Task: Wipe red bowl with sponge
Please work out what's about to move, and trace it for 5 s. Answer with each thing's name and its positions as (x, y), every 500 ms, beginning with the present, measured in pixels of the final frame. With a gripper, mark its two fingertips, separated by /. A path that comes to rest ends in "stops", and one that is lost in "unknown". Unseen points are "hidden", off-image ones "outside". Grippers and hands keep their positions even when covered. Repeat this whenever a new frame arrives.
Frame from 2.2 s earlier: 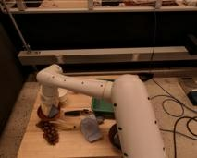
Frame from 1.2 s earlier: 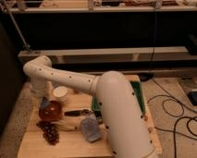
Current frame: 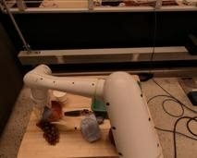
blue-gray sponge: (46, 113) (51, 113) (52, 112) (47, 109) (43, 110) (48, 116) (56, 118) (57, 115) (53, 111) (49, 106) (47, 109)
robot's right gripper: (43, 114)/(42, 116) (49, 115)/(48, 116) (52, 110)/(51, 112) (45, 105)/(43, 107) (39, 111)/(38, 112) (44, 118)/(43, 120) (54, 118)/(52, 120) (58, 113)/(56, 114) (57, 106)/(55, 107) (48, 105)/(47, 107) (42, 110)/(40, 112)

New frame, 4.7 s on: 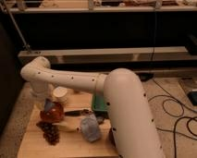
blue-gray sponge: (48, 105) (46, 112) (49, 117) (54, 115) (56, 111) (52, 109) (47, 108) (47, 113) (49, 117) (56, 118) (59, 115)
robot's right gripper: (46, 106)/(44, 108) (41, 113)/(40, 115) (46, 118)/(44, 119) (52, 117)/(50, 119) (54, 112)/(53, 113) (51, 109)/(49, 110) (45, 109)/(43, 111) (43, 115)/(41, 117) (46, 118)/(44, 120) (54, 119)/(52, 121) (57, 114)/(56, 116)

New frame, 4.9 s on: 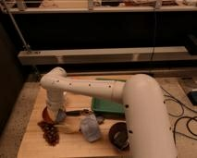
blue-gray sponge: (60, 116) (56, 110) (50, 109) (48, 113) (54, 118) (60, 118) (59, 110) (55, 107) (50, 108) (49, 113) (53, 117)
robot's right gripper: (57, 116)/(55, 117) (54, 109)/(52, 111) (46, 109)/(45, 111) (45, 113)/(44, 114) (51, 118)/(49, 120) (56, 118)/(55, 120) (57, 110)/(56, 111) (52, 107)/(51, 108) (46, 109)/(45, 110) (45, 114)/(44, 115) (51, 118)/(50, 119)

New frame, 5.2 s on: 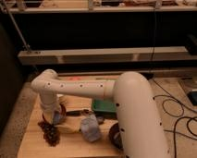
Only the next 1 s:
blue-gray sponge: (57, 118) (61, 117) (62, 113)
robot's right gripper: (54, 119)/(53, 120) (58, 117)/(57, 118) (59, 113)/(58, 114)

